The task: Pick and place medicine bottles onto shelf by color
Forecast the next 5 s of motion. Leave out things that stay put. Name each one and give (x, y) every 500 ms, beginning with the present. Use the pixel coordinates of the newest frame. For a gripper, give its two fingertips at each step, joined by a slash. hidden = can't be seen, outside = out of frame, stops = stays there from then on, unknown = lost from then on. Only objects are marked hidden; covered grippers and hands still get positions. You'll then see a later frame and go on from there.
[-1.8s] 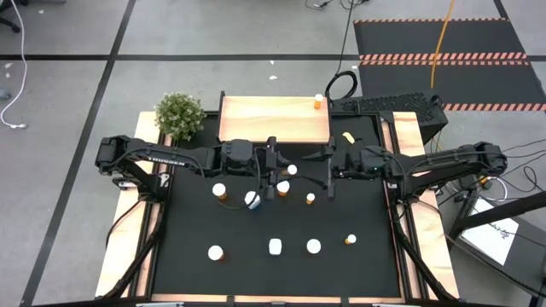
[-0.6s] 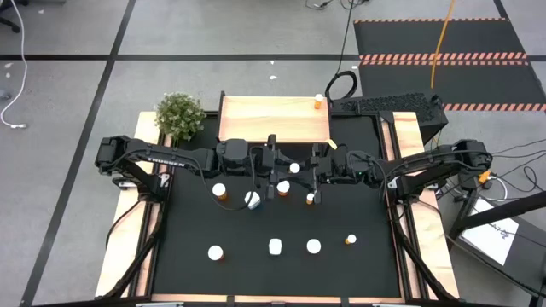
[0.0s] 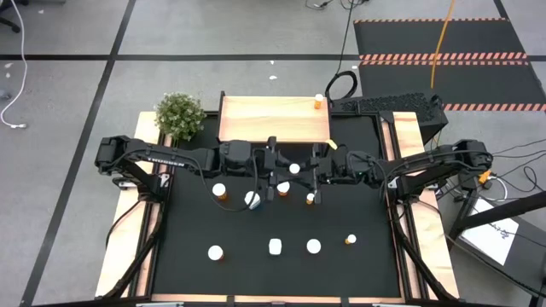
small orange pill bottle: (292, 170) (292, 170) (292, 170) (290, 168) (289, 166) (288, 165) (288, 165) (288, 166) (288, 166) (288, 166) (296, 152)
left gripper: (294, 165)/(293, 175) (294, 165)/(293, 175) (294, 165)/(293, 175) (293, 163)/(291, 173) (291, 161)/(290, 172) (290, 160)/(289, 171) (290, 160)/(289, 171) (290, 160)/(289, 171) (290, 159)/(289, 172) (289, 158)/(288, 174) (283, 152)/(283, 169)
right gripper: (288, 160)/(288, 177) (289, 161)/(289, 177) (290, 161)/(290, 177) (291, 158)/(290, 175) (291, 155)/(289, 172) (290, 154)/(288, 171) (287, 157)/(287, 171) (287, 159)/(287, 171) (286, 159)/(286, 171) (286, 159)/(286, 171) (294, 145)/(293, 155)

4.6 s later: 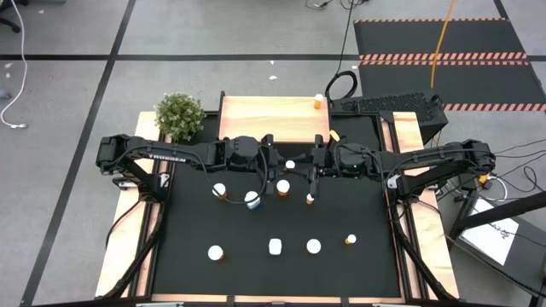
small orange pill bottle: (288, 166) (298, 149) (308, 131) (316, 117) stops
left gripper: (289, 158)/(288, 174) (282, 151)/(282, 167) (275, 144)/(276, 161) (269, 138)/(271, 155) (269, 138)/(272, 155) (270, 137)/(272, 154) (270, 137)/(272, 154) (270, 137)/(272, 154) (270, 137)/(272, 154) (270, 139)/(273, 155) (275, 152)/(272, 170)
right gripper: (286, 159)/(286, 171) (296, 141)/(295, 151) (307, 123)/(304, 132) (317, 108)/(312, 117) (320, 108)/(316, 116) (320, 107)/(316, 115) (319, 107)/(315, 115) (319, 107)/(315, 115) (320, 105)/(314, 115) (326, 104)/(319, 118) (329, 121)/(324, 133)

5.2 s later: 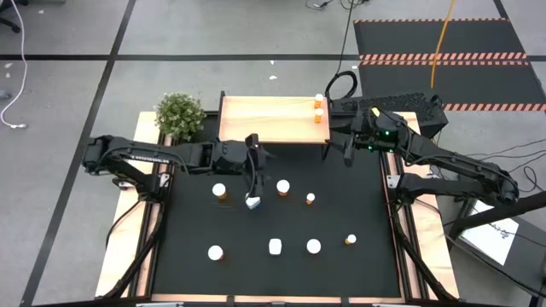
small orange pill bottle: (310, 199) (310, 199) (310, 199) (310, 199) (310, 199) (310, 199) (310, 199) (311, 200) (304, 169) (297, 138) (290, 107)
left gripper: (277, 158)/(272, 177) (291, 170)/(285, 189) (304, 181)/(298, 200) (313, 188)/(306, 207) (313, 187)/(307, 206) (314, 189)/(308, 206) (314, 191)/(309, 206) (312, 194)/(309, 204) (305, 163)/(303, 173) (297, 131)/(298, 141) (290, 100)/(293, 110)

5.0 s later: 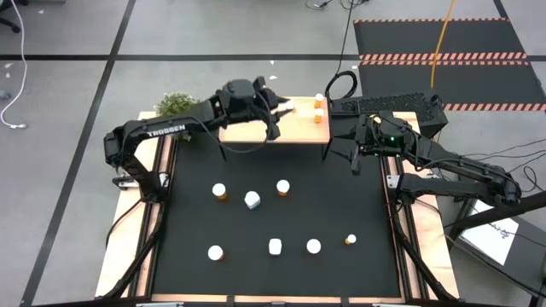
small orange pill bottle: (290, 107) (293, 102) (296, 98) (297, 98) (297, 101) stops
left gripper: (290, 100)/(293, 110) (293, 97)/(295, 106) (296, 93)/(298, 102) (297, 94)/(299, 102) (296, 96)/(299, 105) (297, 98)/(299, 107) (297, 99)/(299, 107) (293, 98)/(297, 108) (290, 96)/(295, 109) (284, 111)/(288, 126) (276, 151)/(273, 170)
right gripper: (334, 136)/(329, 150) (334, 136)/(329, 150) (334, 136)/(329, 150) (334, 136)/(329, 150) (334, 136)/(329, 150) (334, 136)/(329, 150) (334, 136)/(329, 150) (334, 140)/(330, 154) (334, 144)/(331, 157) (336, 161)/(334, 174) (341, 197)/(342, 211)

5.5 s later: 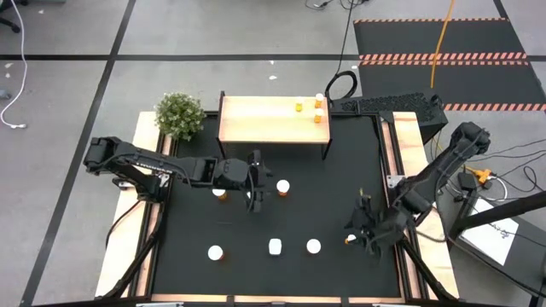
small orange pill bottle: (350, 240) (350, 240) (350, 240) (350, 240) (348, 239) (334, 229) (320, 195) (310, 151) (306, 123) (303, 109) (302, 110)
left gripper: (275, 174)/(270, 193) (278, 182)/(270, 201) (278, 184)/(270, 203) (278, 184)/(270, 203) (278, 184)/(270, 203) (276, 185)/(273, 202) (272, 187)/(271, 203) (268, 188)/(268, 203) stops
right gripper: (344, 228)/(349, 244) (346, 233)/(349, 249) (347, 233)/(349, 248) (348, 234)/(349, 246) (347, 233)/(348, 243) (335, 223)/(336, 233) (323, 189)/(323, 199) (314, 145)/(312, 155) (309, 118)/(305, 128) (305, 104)/(300, 114) (303, 105)/(299, 116)

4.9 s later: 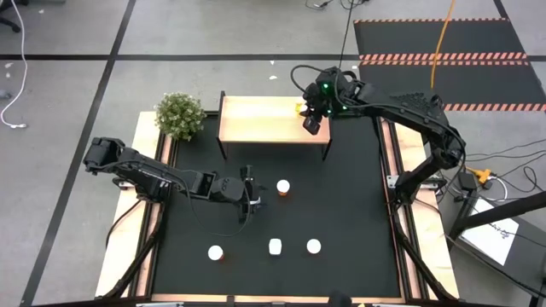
left gripper: (268, 188)/(267, 205) (268, 188)/(268, 205) (268, 188)/(268, 205) (268, 188)/(268, 205) (268, 188)/(268, 205) (268, 188)/(268, 205) (268, 188)/(268, 205) (267, 187)/(266, 204) (266, 187)/(265, 206) (265, 183)/(265, 203) (259, 181)/(260, 201)
right gripper: (305, 104)/(299, 114) (301, 109)/(296, 119) (301, 110)/(297, 120) (302, 109)/(298, 119) (302, 109)/(297, 118) (301, 107)/(295, 116) (302, 107)/(297, 120) (307, 136)/(305, 150) (316, 157)/(316, 174) (318, 160)/(319, 176) (318, 162)/(320, 178)

